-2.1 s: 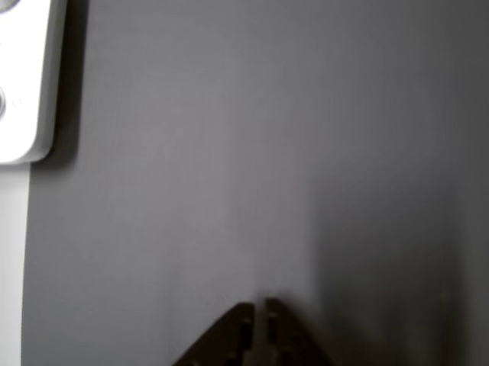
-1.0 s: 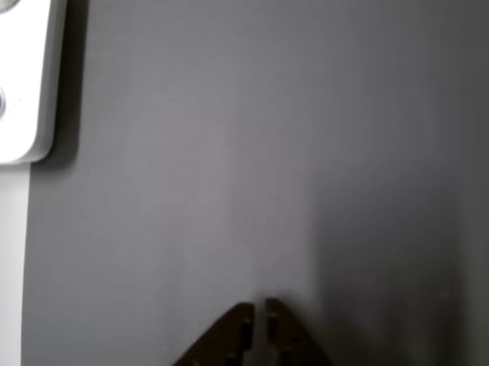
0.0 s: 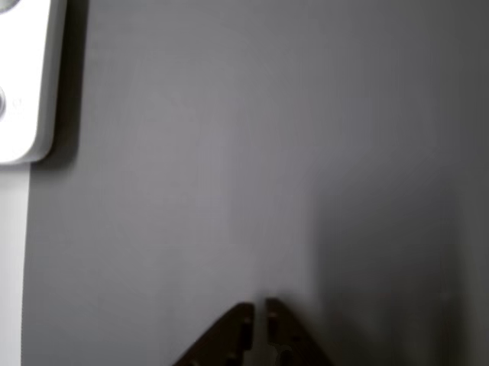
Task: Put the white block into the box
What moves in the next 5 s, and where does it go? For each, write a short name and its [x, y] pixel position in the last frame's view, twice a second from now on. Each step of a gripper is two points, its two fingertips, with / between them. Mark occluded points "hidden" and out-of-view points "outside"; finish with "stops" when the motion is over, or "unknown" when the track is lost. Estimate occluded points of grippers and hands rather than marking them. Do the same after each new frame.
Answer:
white block: hidden hidden [477, 175] [404, 136] [312, 197] [269, 261] [256, 276] [241, 274] [215, 270] [211, 274] [212, 280]
black gripper: [248, 305]/[271, 300] [248, 305]/[271, 300] [248, 305]/[271, 300] [248, 305]/[271, 300] [248, 306]/[271, 301] [247, 307]/[271, 302] [246, 307]/[271, 303] [215, 306]/[271, 302] [137, 301]/[270, 299] [126, 300]/[270, 299] [132, 300]/[270, 299]

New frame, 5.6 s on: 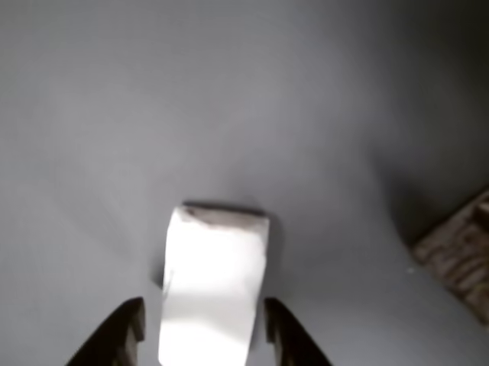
white block: [213, 287] [213, 284] [216, 283] [224, 282] [231, 280] stops
black gripper: [139, 299]/[270, 299] [145, 298]/[270, 299] [154, 297]/[271, 299] [166, 296]/[274, 300] [175, 296]/[278, 301] stops

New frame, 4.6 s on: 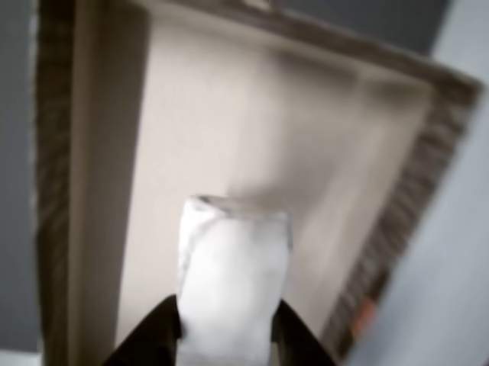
white block: [231, 280] [231, 280] [221, 281] [199, 281] [222, 243] [313, 251] hidden hidden hidden hidden hidden
black gripper: [176, 296]/[278, 301] [176, 296]/[278, 301] [163, 297]/[272, 299] [83, 308]/[270, 298] [92, 306]/[270, 298] [135, 299]/[270, 299] [215, 301]/[271, 300] [237, 303]/[271, 300] [243, 304]/[271, 300] stops

